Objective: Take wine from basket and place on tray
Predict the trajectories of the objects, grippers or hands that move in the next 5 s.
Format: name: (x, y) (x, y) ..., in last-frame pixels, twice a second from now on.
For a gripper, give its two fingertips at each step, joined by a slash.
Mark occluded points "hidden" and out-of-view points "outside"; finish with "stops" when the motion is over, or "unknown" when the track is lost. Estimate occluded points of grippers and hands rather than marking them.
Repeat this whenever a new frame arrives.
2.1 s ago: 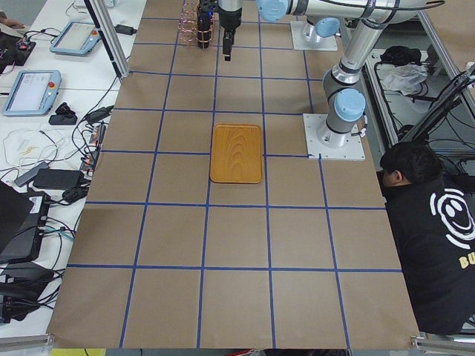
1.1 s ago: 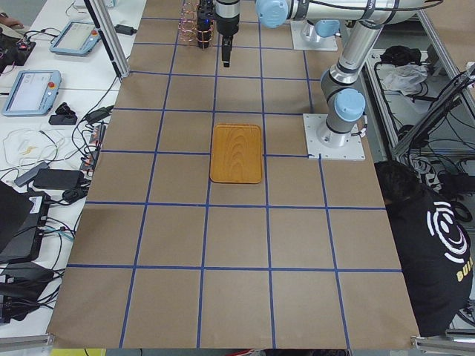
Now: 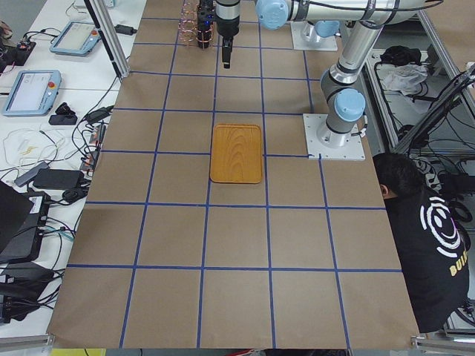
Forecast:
robot's left gripper: (227, 68)/(229, 53) (227, 71)/(229, 55) (225, 77)/(227, 62) (223, 77)/(225, 61) (222, 77)/(224, 62) (225, 78)/(226, 64) (231, 68)/(233, 54) (235, 61)/(238, 47) (236, 58)/(239, 44) (238, 56)/(241, 42) (240, 56)/(243, 42)

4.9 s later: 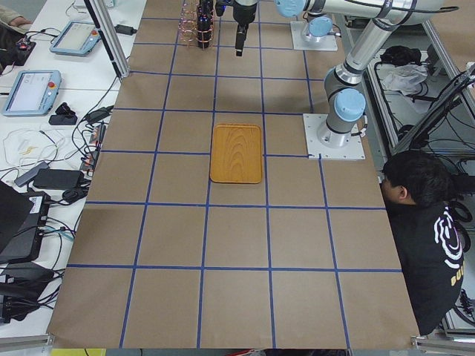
dark wine bottle: (206, 19) (206, 19) (206, 19) (206, 16) (206, 8) (210, 4) (228, 6) (234, 23) (232, 49) (231, 67) (232, 72)
robot's right gripper: outside outside outside outside outside outside outside (238, 3)/outside (234, 34)/(235, 30) (235, 52)/(236, 48) (236, 55)/(237, 51)

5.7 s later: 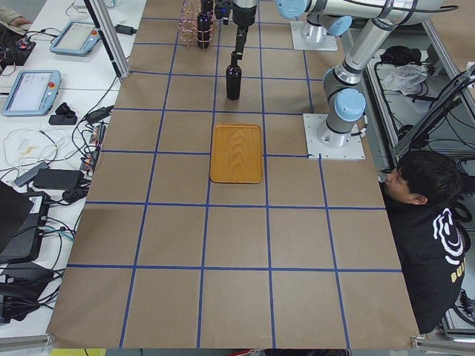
robot's left gripper: (239, 60)/(242, 45) (239, 60)/(242, 46) (239, 58)/(243, 44) (229, 50)/(235, 37) (221, 52)/(228, 39) (221, 61)/(228, 47) (227, 63)/(233, 51) (231, 66)/(237, 55) stops
robot's right gripper: (227, 28)/(229, 17) (223, 1)/outside outside stops

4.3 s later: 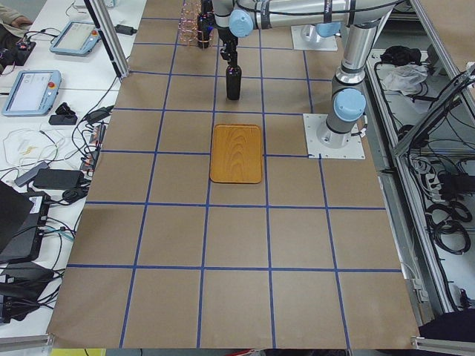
dark wine bottle: (234, 78) (233, 78) (233, 78) (231, 79) (229, 88) (230, 107) (232, 127) (233, 135) (235, 136) stops
robot's left gripper: (231, 65)/(235, 58) (232, 65)/(236, 58) (233, 64)/(235, 59) (229, 64)/(232, 59) (227, 72)/(230, 67) (228, 98)/(232, 93) (230, 116)/(233, 111) (233, 122)/(237, 116) (234, 122)/(238, 116) (235, 122)/(238, 116) (236, 120)/(244, 104)

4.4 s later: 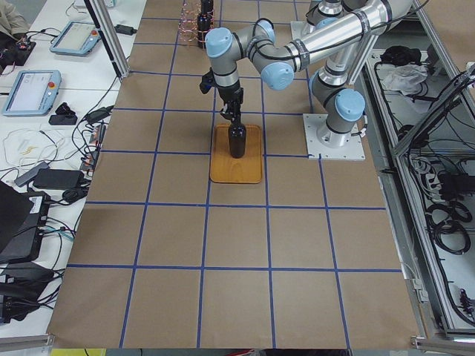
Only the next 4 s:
robot's left gripper: (235, 122)/(238, 117) (235, 121)/(243, 106) (237, 90)/(242, 74) (236, 62)/(238, 48) (236, 55)/(238, 41) stops

